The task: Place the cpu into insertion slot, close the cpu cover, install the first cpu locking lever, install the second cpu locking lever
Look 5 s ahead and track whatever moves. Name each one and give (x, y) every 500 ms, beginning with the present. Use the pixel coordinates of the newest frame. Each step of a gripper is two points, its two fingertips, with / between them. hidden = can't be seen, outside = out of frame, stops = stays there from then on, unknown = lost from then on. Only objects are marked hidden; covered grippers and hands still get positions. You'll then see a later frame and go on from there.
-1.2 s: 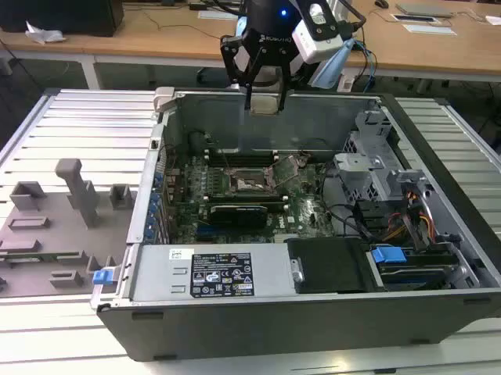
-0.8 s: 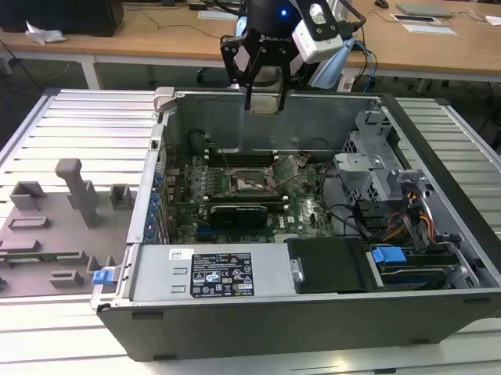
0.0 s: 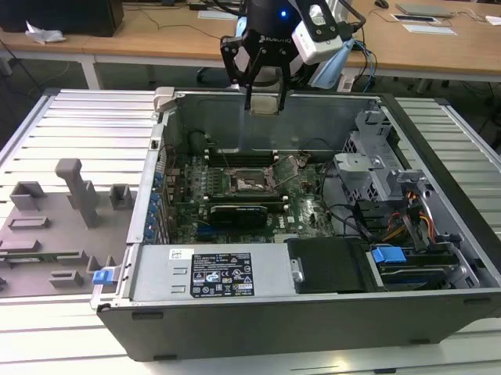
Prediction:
square silver CPU: (264, 105) (263, 110) (263, 114) (262, 119) (262, 124) (262, 127) (262, 130) (263, 131) stops
gripper: (278, 110)/(250, 108) (277, 113)/(249, 112) (276, 121)/(249, 120) (275, 124)/(248, 123) (275, 129)/(248, 128) (275, 132)/(249, 129) (276, 134)/(250, 130) (277, 137)/(252, 130) (277, 139)/(253, 131) stops

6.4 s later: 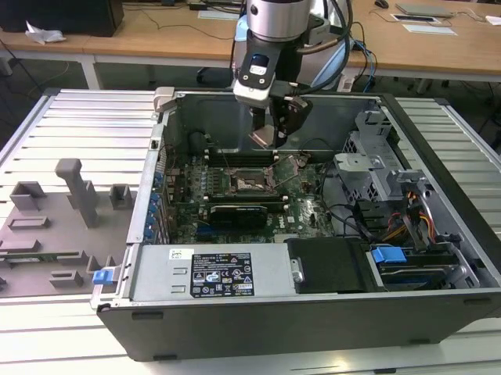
square silver CPU: (265, 137) (265, 138) (266, 140) (267, 143) (267, 145) (268, 147) (268, 150) (267, 152) (263, 156) (259, 161) (257, 167)
gripper: (278, 146)/(261, 132) (278, 147)/(262, 133) (277, 150)/(264, 134) (276, 153)/(265, 136) (275, 156)/(267, 139) (274, 158)/(269, 141) (272, 161)/(270, 143) (271, 162)/(270, 145) (267, 168)/(264, 151) (262, 173)/(259, 156) (261, 178)/(257, 161)

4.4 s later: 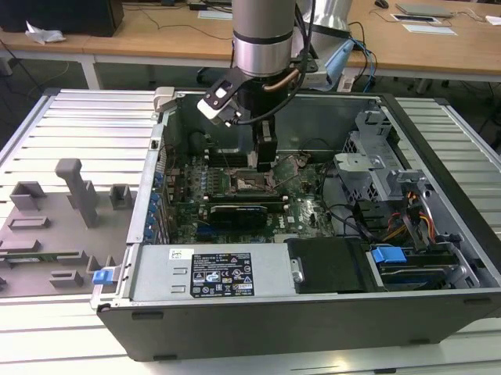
square silver CPU: (260, 160) (258, 166) (257, 170) (257, 173) (256, 175) (254, 176) (252, 177) stops
gripper: (263, 172)/(260, 155) (261, 177)/(258, 160) (261, 180)/(257, 164) (260, 184)/(257, 167) (259, 185)/(256, 169) (257, 185)/(254, 169) (254, 187)/(251, 171) (254, 188)/(251, 172) stops

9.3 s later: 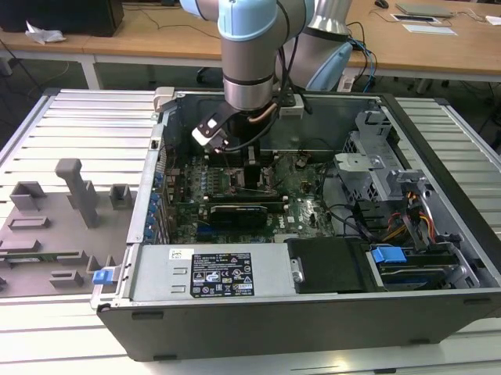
gripper: (252, 190)/(250, 171) (252, 189)/(250, 171) (252, 190)/(250, 172) (252, 191)/(250, 173) (252, 190)/(250, 172) (253, 187)/(250, 170) (253, 187)/(250, 169) (253, 187)/(250, 169) (252, 183)/(251, 175) (251, 179)/(251, 179) (251, 178)/(251, 178)

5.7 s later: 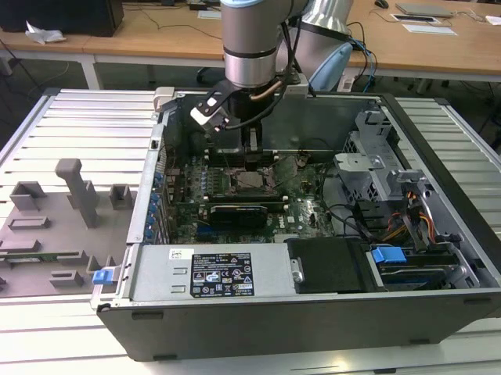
gripper: (252, 169)/(252, 169) (253, 163)/(253, 163) (253, 163)/(253, 163) (253, 163)/(253, 163) (253, 163)/(253, 163) (253, 162)/(253, 161) (254, 155)/(254, 155) (254, 154)/(254, 154) (256, 154)/(256, 154) (259, 154)/(259, 154) (264, 154)/(264, 154)

